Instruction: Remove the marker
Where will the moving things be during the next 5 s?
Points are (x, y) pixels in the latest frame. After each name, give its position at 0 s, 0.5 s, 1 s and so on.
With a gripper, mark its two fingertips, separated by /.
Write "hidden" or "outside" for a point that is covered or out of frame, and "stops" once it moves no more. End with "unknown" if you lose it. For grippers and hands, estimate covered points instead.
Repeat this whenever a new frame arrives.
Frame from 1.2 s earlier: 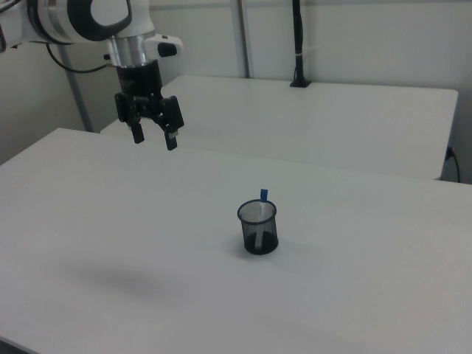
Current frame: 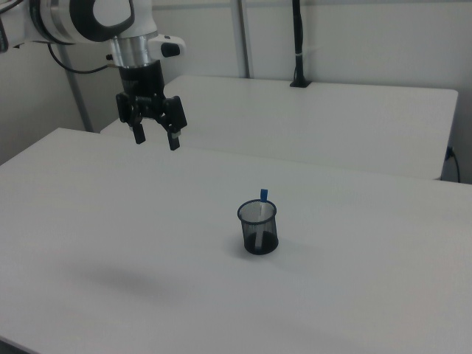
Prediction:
white marker with blue cap: (261, 220) (261, 220) (261, 220) (261, 220) (261, 220) (261, 220) (261, 220) (263, 215) (265, 207) (260, 195) (249, 180)
gripper: (175, 148)/(144, 143) (183, 139)/(151, 133) (225, 148)/(196, 141) (259, 167)/(230, 160) (275, 183)/(245, 178) (280, 189)/(255, 185) (274, 193)/(259, 191) (271, 188)/(265, 187) (273, 181)/(267, 180) (272, 168)/(266, 167) (262, 145)/(256, 145)

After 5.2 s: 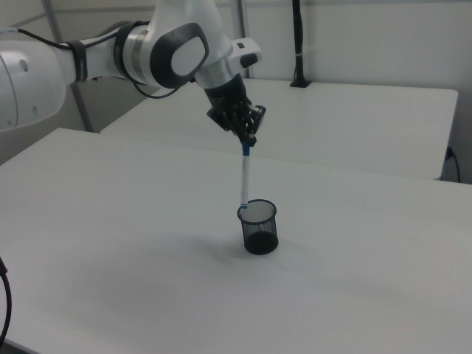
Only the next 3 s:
white marker with blue cap: (245, 174) (194, 201) (165, 230) (155, 258) (157, 260) (158, 263) (159, 265)
gripper: (254, 143)/(248, 143) (205, 170)/(199, 170) (171, 210)/(165, 209) (172, 238)/(167, 237) (180, 243)/(163, 239) (191, 207)/(163, 202) (193, 152)/(166, 146)

